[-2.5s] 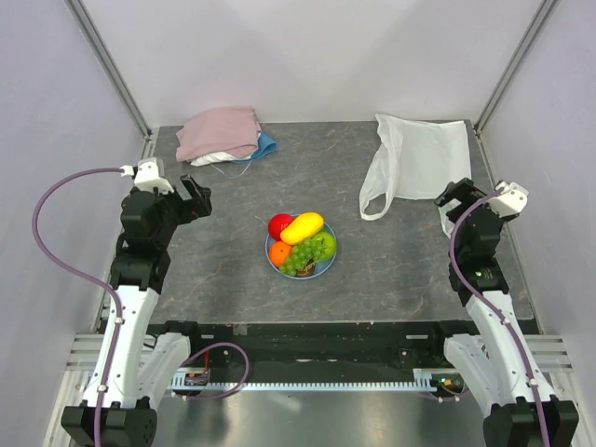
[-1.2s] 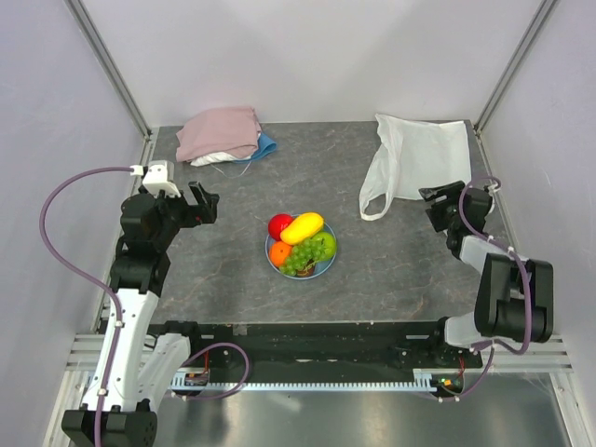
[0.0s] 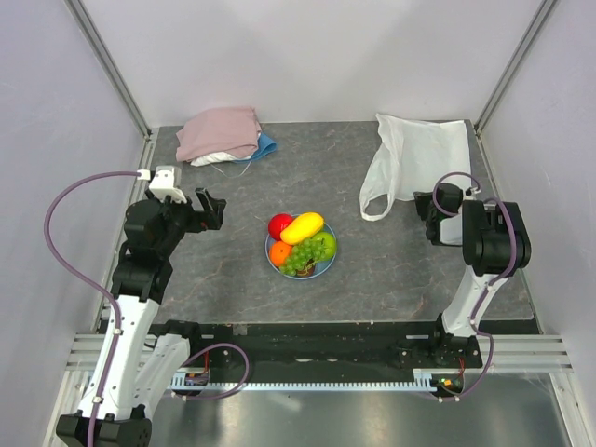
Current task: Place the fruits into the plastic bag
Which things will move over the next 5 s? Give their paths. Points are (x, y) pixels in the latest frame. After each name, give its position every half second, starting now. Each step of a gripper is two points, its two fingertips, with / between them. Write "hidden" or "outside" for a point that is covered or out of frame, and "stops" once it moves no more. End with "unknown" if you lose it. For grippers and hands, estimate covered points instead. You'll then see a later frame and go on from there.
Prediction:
white plastic bag: (419, 164) (427, 159) (423, 158) (409, 161) (392, 174) (377, 181) (372, 179) (375, 172) (375, 189) (361, 201) (361, 205)
robot's left gripper: (192, 199)/(223, 200) (197, 199)/(228, 202) (213, 199)/(240, 207) (271, 190)/(291, 208) (347, 171)/(363, 198) (363, 173)/(380, 197) (362, 180)/(380, 201) (357, 193)/(362, 198) (357, 191)/(357, 191) (345, 166)/(345, 166) (344, 166)/(344, 166)
robot's right gripper: (417, 193)/(417, 193) (432, 165)/(432, 165) (407, 158)/(407, 158) (400, 148)/(400, 148) (383, 163)/(383, 163) (372, 171)/(372, 171) (371, 174)/(371, 174) (371, 175)/(371, 175) (365, 173)/(383, 172) (368, 165)/(385, 161) (357, 180)/(377, 174)

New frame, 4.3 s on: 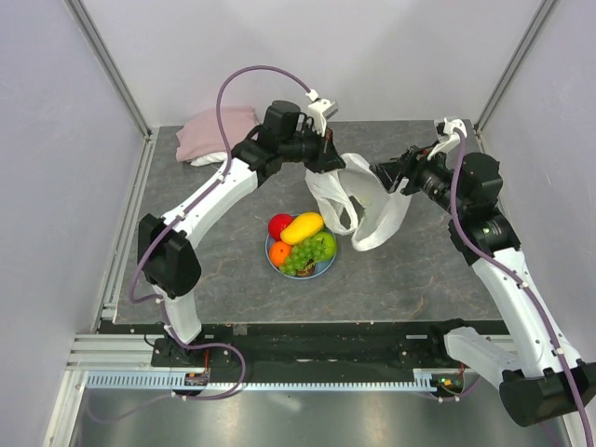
robot's left gripper: (346, 166)/(346, 166) (345, 167)/(345, 167) (343, 166)/(343, 166) (314, 160)/(333, 175) (313, 222)/(332, 234) (320, 218)/(333, 225) (328, 193)/(328, 193) (336, 163)/(336, 163) (335, 158)/(335, 158) (332, 156)/(332, 156) (318, 149)/(318, 149)
robot's right gripper: (371, 165)/(390, 160) (362, 176)/(380, 172) (362, 182)/(374, 179) (378, 172)/(378, 172) (379, 173)/(379, 173) (379, 171)/(379, 171) (389, 172)/(389, 172) (388, 173)/(414, 172) (371, 188)/(401, 183) (347, 201)/(374, 193) (373, 177)/(373, 177)

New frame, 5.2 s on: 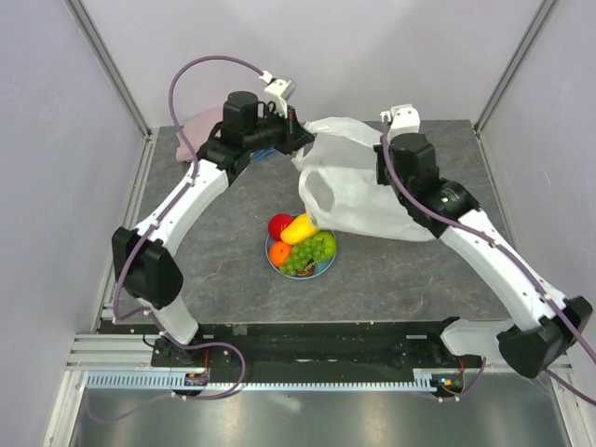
white plastic bag: (365, 184) (378, 202) (382, 204) (386, 205) (386, 206) (386, 206) (386, 206) (386, 206) (382, 205) (380, 206) (380, 213)
yellow mango: (302, 228) (302, 228) (302, 228) (302, 228) (302, 228) (300, 226) (298, 221) (309, 204) (345, 206) (356, 195) (362, 197)
robot's left gripper: (314, 138)/(314, 138) (309, 144)/(327, 154) (288, 189)/(305, 201) (298, 207)/(313, 222) (300, 206)/(315, 224) (301, 212)/(315, 228) (303, 212)/(313, 224) (310, 178)/(323, 193) (353, 190)/(365, 204) (357, 177)/(371, 189) (363, 188)/(378, 196)
robot's right gripper: (382, 158)/(382, 158) (383, 190)/(383, 190) (387, 185)/(387, 185) (390, 188)/(390, 188) (389, 188)/(389, 188) (390, 190)/(390, 190) (390, 190)/(390, 190) (386, 190)/(386, 190) (379, 190)/(379, 190) (373, 195)/(373, 195) (370, 197)/(370, 197)

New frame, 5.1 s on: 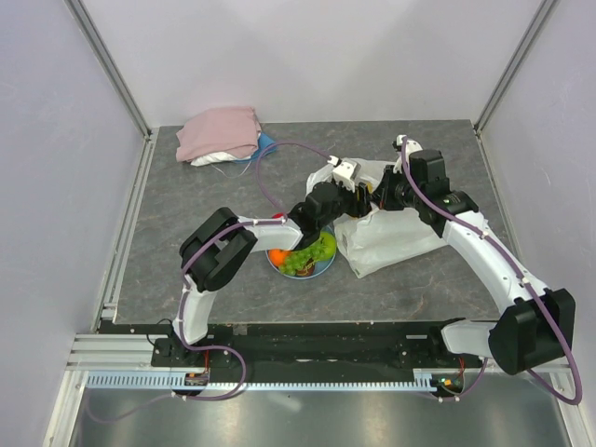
yellow mango: (363, 197) (363, 203) (361, 209) (359, 214) stops
green grape bunch: (303, 256) (303, 256) (303, 256) (303, 256) (303, 256) (303, 256) (303, 256) (303, 256) (303, 256) (304, 252) (311, 236)
robot's left gripper: (364, 190)/(379, 197) (365, 193)/(384, 202) (357, 207)/(374, 221) (340, 208)/(356, 229) (304, 223)/(317, 237) (302, 233)/(312, 245) (301, 238)/(310, 248) (302, 238)/(311, 248) (306, 240)/(310, 244) (307, 241)/(307, 241) (308, 225)/(308, 225)

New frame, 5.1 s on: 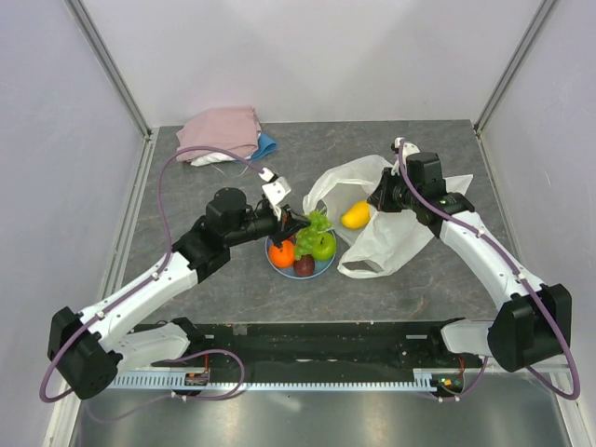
green grape bunch: (312, 234) (341, 221) (356, 211) (361, 207) hidden hidden hidden hidden hidden hidden hidden
robot's left gripper: (310, 221)/(310, 221) (341, 209)/(341, 209) (360, 200)/(360, 200) (376, 206)/(376, 206) (372, 209)/(380, 216) (368, 204)/(378, 216) (325, 191)/(338, 205) (303, 201)/(320, 211) (288, 200)/(308, 212) (302, 209)/(309, 213) (311, 209)/(311, 209)

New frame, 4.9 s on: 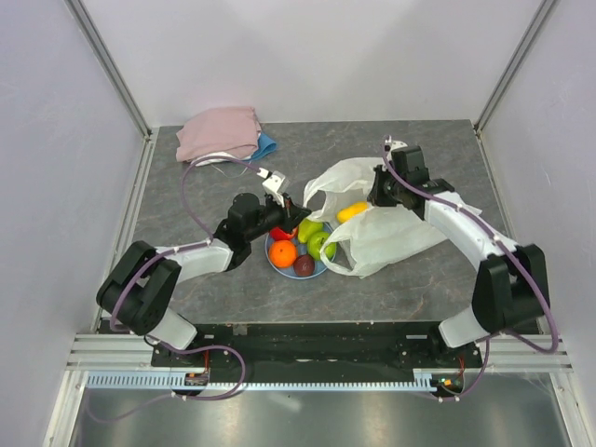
white plastic bag: (382, 215) (374, 198) (367, 194) (370, 189) (371, 187) (373, 183) (365, 180) (351, 179) (351, 181) (344, 180) (344, 180)
yellow mango: (354, 213) (345, 207) (342, 203) (342, 203) (343, 203) (346, 200) (345, 198) (339, 198) stops
green grape bunch: hidden (362, 235) (370, 234) hidden hidden (348, 218) (348, 210) (346, 198) (345, 199) (337, 201) (336, 202)
robot's left gripper: (311, 210)/(311, 210) (313, 210)/(313, 210) (318, 209)/(318, 209) (320, 201)/(320, 201) (321, 201)/(321, 201) (321, 194)/(321, 194) (316, 115)/(316, 115) (300, 122)/(300, 122) (284, 129)/(296, 138) (242, 145)/(265, 155) (268, 228)/(289, 236)
robot's right gripper: (369, 199)/(369, 199) (347, 168)/(347, 168) (345, 168)/(367, 164) (343, 245)/(362, 236) (340, 262)/(357, 253) (352, 248)/(352, 248) (384, 139)/(384, 139) (389, 157)/(389, 157) (389, 159)/(389, 159) (387, 159)/(387, 159) (383, 159)/(383, 159)

